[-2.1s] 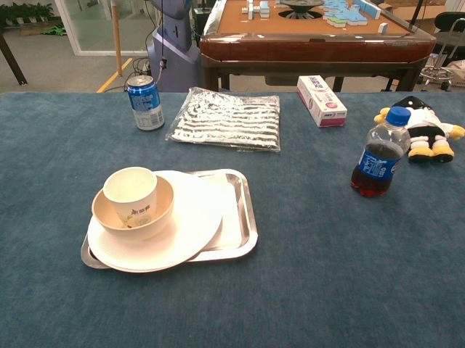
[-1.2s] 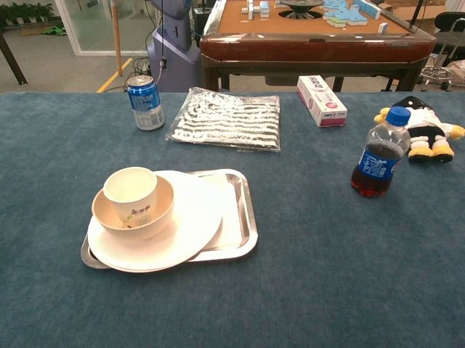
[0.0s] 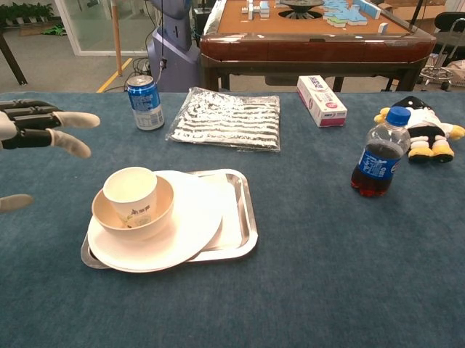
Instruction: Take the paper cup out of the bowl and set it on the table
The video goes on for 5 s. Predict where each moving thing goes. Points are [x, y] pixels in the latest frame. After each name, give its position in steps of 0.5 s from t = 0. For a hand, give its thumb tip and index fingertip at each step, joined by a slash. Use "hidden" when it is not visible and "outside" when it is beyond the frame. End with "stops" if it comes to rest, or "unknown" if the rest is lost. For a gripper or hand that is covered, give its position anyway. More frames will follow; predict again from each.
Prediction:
white paper cup: [132, 196] [132, 196] [132, 196] [132, 196] [132, 196] [129, 197] [126, 198] [123, 197] [120, 195] [110, 191] [96, 169]
five-fingered robot hand: [31, 199]/[89, 154] [65, 211]/[116, 173] [87, 216]/[134, 183] [99, 220]/[132, 198] [108, 223]/[126, 204] [110, 221]/[118, 205] [110, 221]/[112, 206] [109, 217]/[106, 205] [108, 211]/[100, 201] [105, 206]/[94, 197] [88, 183]/[77, 174]

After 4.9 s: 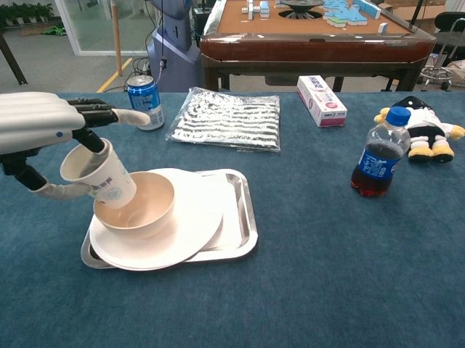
white paper cup: [98, 173] [88, 150] [87, 138] [89, 139] [96, 151] [106, 156] [103, 157] [98, 159] stops
five-fingered robot hand: [90, 188]/[78, 178] [80, 166]/[69, 155] [84, 150]/[74, 141] [87, 149]/[78, 141] [97, 162]/[91, 154] [104, 169]/[110, 157] [101, 156]/[128, 140] [81, 144]/[118, 118] [27, 127]/[59, 91] [0, 127]/[17, 84] outside

